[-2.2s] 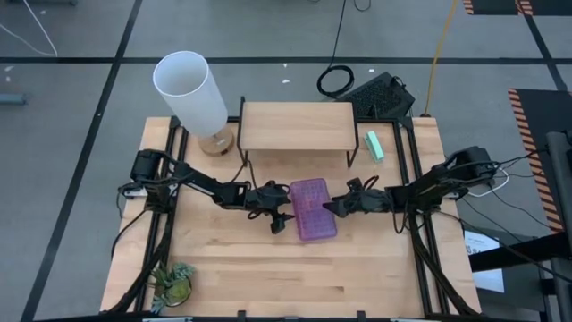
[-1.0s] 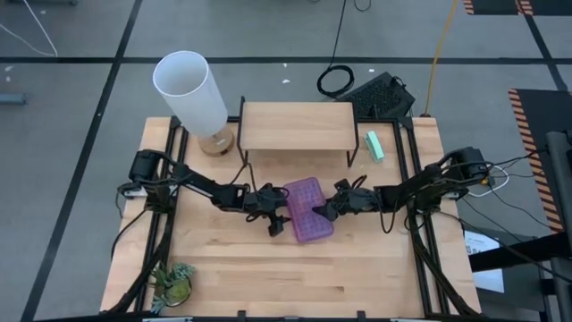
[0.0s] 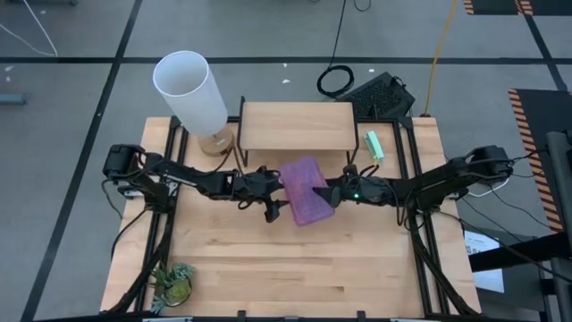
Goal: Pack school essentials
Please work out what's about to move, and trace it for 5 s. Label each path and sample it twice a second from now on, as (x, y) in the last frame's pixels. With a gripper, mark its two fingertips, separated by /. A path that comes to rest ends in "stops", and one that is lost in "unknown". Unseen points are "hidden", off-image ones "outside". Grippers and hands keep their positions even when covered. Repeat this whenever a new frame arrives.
purple plastic pencil box: (307, 191) (313, 184) (310, 161) (304, 131) (300, 121) (300, 121) (300, 121) (300, 121) (305, 122) stops
robot's left gripper: (288, 185)/(292, 199) (291, 173)/(296, 188) (287, 159)/(293, 174) (276, 123)/(284, 137) (271, 115)/(279, 128) (263, 106)/(272, 120) (294, 114)/(300, 130) (295, 118)/(303, 133) (294, 119)/(301, 133) (290, 118)/(298, 132) (287, 120)/(294, 134)
robot's right gripper: (312, 192)/(319, 185) (307, 185)/(313, 178) (306, 155)/(312, 151) (301, 118)/(310, 117) (300, 111)/(310, 111) (301, 109)/(311, 110) (301, 107)/(309, 108) (299, 113)/(308, 113) (305, 114)/(313, 109) (306, 109)/(315, 106) (307, 117)/(315, 112)

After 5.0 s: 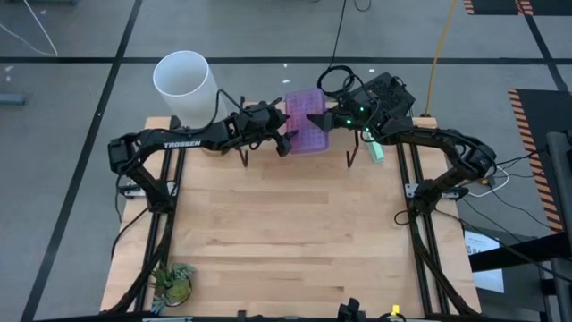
purple plastic pencil box: (307, 122) (305, 121) (303, 115) (298, 120) (293, 124) (289, 124) (287, 124) stops
robot's left gripper: (287, 120)/(294, 134) (282, 119)/(291, 133) (279, 110)/(289, 125) (297, 116)/(305, 132) (298, 125)/(304, 141) (292, 124)/(299, 139) (286, 122)/(293, 138) (286, 135)/(292, 153) (274, 161)/(279, 178) (264, 176)/(265, 184) (249, 174)/(249, 175)
robot's right gripper: (307, 117)/(315, 112) (307, 119)/(315, 110) (305, 107)/(317, 105) (302, 105)/(312, 108) (298, 109)/(309, 108) (303, 115)/(315, 108) (301, 138)/(307, 122) (303, 190)/(302, 169) (318, 203)/(316, 193) (332, 191)/(332, 190) (348, 188)/(348, 188)

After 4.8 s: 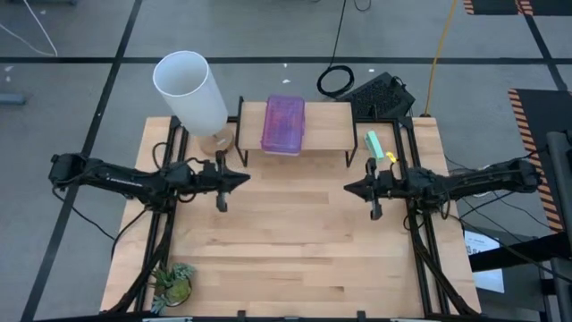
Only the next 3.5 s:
robot's left gripper: (252, 178)/(252, 178) (246, 175)/(246, 176) (239, 176)/(239, 177) (238, 177)/(238, 178) (235, 177)/(235, 177) (224, 175)/(224, 176) stops
robot's right gripper: (344, 188)/(344, 188) (354, 189)/(354, 189) (360, 191)/(360, 191) (358, 196)/(358, 196) stops

